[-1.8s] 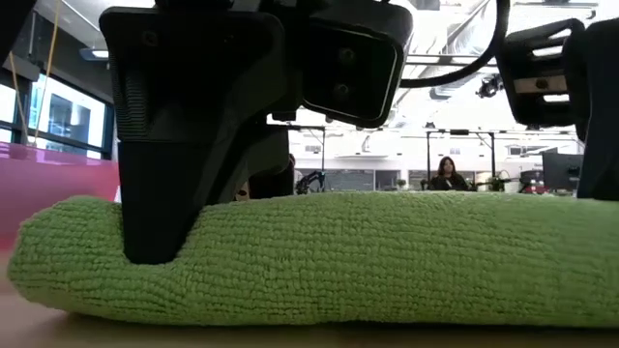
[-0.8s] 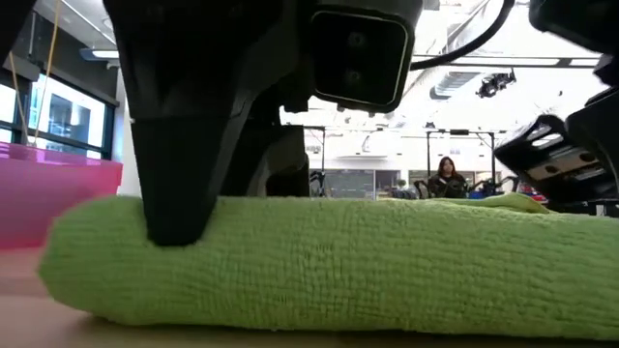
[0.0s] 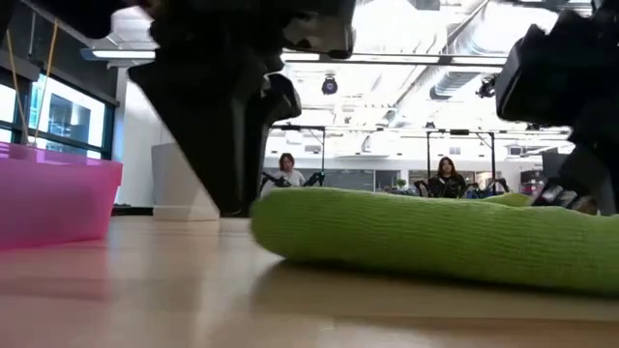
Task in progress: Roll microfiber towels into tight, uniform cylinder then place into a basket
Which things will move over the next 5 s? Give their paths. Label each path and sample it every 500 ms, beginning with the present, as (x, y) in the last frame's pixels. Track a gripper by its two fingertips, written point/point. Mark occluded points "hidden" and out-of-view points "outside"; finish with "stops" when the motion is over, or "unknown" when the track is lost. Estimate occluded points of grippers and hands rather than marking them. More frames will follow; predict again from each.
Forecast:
green microfiber towel: (437, 241) (460, 236) (466, 236) (458, 238) (399, 246) (409, 236) (437, 229) (440, 227) (436, 227) (430, 226) (445, 233)
left gripper: (230, 215)/(249, 212) (304, 185)/(321, 171) (334, 214)/(347, 200) (316, 251)/(329, 239) (212, 269)/(235, 253) (215, 243)/(234, 232) (297, 218)/(275, 217) (310, 206)/(269, 212) (317, 193)/(270, 208) (324, 174)/(271, 203) (326, 217)/(295, 220)
right gripper: (614, 237)/(595, 227) (614, 219)/(592, 214) (613, 217)/(591, 213) (613, 218)/(593, 213) (617, 222)/(609, 213) outside (598, 126)/(617, 135) (610, 160)/(575, 167) (617, 200)/(552, 201) (617, 227)/(561, 222) (592, 246)/(575, 222)

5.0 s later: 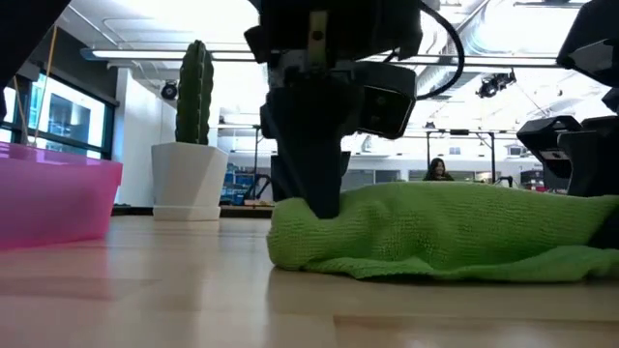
green microfiber towel: (445, 233) (447, 234) (449, 235) (446, 237) (443, 239) (428, 240) (411, 240) hidden hidden hidden (84, 3)
left gripper: (326, 217)/(295, 220) (322, 205)/(314, 195) (318, 192)/(334, 170) (378, 231)/(375, 204) (438, 269)/(417, 239) (423, 274)/(402, 246) (389, 271)/(372, 246) outside outside outside outside
right gripper: (592, 246)/(575, 222) (605, 236)/(595, 217) (617, 227)/(614, 213) (611, 240)/(605, 218) (603, 253)/(597, 223) (609, 230)/(584, 211) (617, 198)/(571, 193) (561, 173)/(539, 169) (504, 148)/(508, 144) (498, 153)/(504, 146) (498, 159)/(504, 151)

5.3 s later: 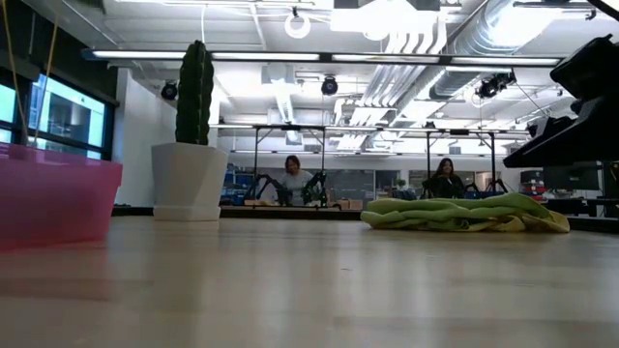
green microfiber towel: (87, 2) (55, 75) (47, 120) (48, 153) (48, 187) (42, 161) (38, 192) (34, 211) stops
right gripper: (503, 162)/(508, 158) (528, 161)/(509, 164) (535, 160)/(509, 165) stops

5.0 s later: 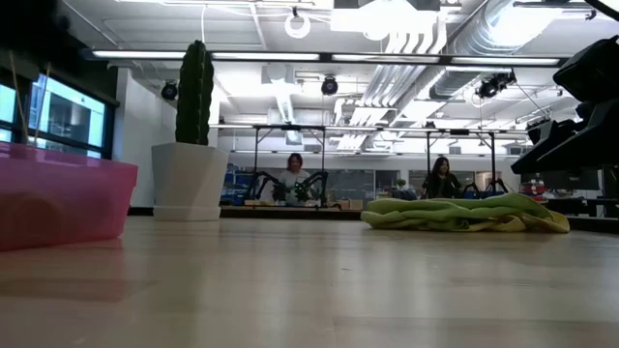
left gripper: (77, 48)/(66, 34) (209, 30)/(198, 25) (271, 62)/(254, 66) (332, 94)/(310, 107) (359, 102)/(335, 120) (363, 96)/(339, 114) (367, 80)/(341, 100) (362, 76)/(335, 96) (357, 77)/(329, 97) (360, 77)/(332, 97) (365, 76)/(338, 97)
right gripper: (537, 164)/(510, 169) (538, 165)/(511, 171) (539, 167)/(512, 173) (540, 169)/(513, 174) (532, 164)/(511, 168) (517, 155)/(506, 157) (493, 97)/(482, 111) (458, 95)/(457, 110) (460, 153)/(459, 159) (494, 197)/(483, 197) (492, 194)/(484, 193)

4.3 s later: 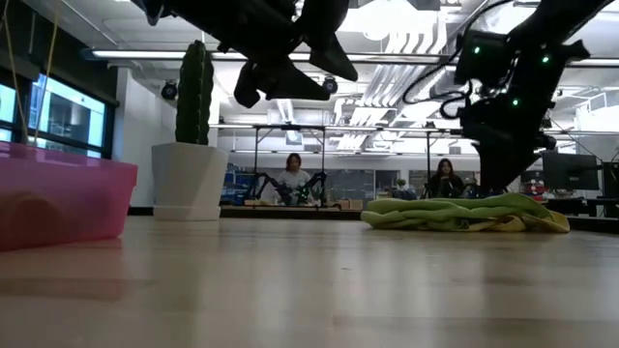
green microfiber towel: (453, 213) (457, 211) (461, 209) (454, 185) (449, 148) (481, 133) (465, 161) (392, 156) (392, 153) stops
left gripper: (358, 77)/(330, 97) (363, 76)/(335, 97) (368, 75)/(341, 97) (375, 65)/(352, 84) (384, 43)/(365, 55) (390, 4)/(372, 8) (393, 0)/(377, 1) (410, 3)/(394, 10) (404, 13)/(388, 40) (397, 13)/(377, 42) (388, 25)/(368, 50)
right gripper: (495, 198)/(483, 198) (493, 195)/(483, 194) (491, 192)/(484, 190) (481, 136)/(475, 134) (468, 64)/(462, 61) outside (434, 2)/(429, 1) (409, 6)/(406, 2) (410, 0)/(406, 0) (405, 0)/(401, 0) (401, 0)/(398, 0)

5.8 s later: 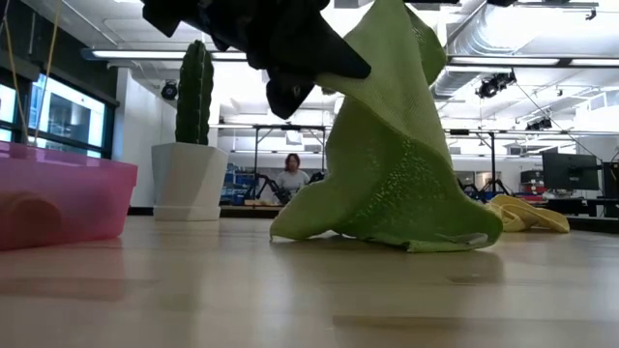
green microfiber towel: (387, 147) (401, 160) (403, 162) (379, 150) (351, 135) (336, 119) (331, 104) (327, 105) (332, 109) (352, 139) (375, 164)
left gripper: (369, 72)/(360, 74) (362, 65)/(353, 69) (361, 64)/(352, 68) (332, 55)/(324, 59) (295, 45)/(289, 47) (279, 32)/(274, 33) (277, 16)/(272, 18) (278, 12)/(273, 15) (272, 32)/(267, 34) (272, 69)/(267, 68) (277, 117)/(273, 108)
right gripper: (400, 0)/(397, 0) (431, 67)/(422, 55) (460, 148)/(455, 118) (457, 133)/(453, 110) (446, 93)/(442, 85) (430, 63)/(426, 60) (411, 40)/(407, 37) (410, 39)/(406, 36) (421, 52)/(417, 49) (484, 98)/(478, 93) (555, 141)/(547, 133)

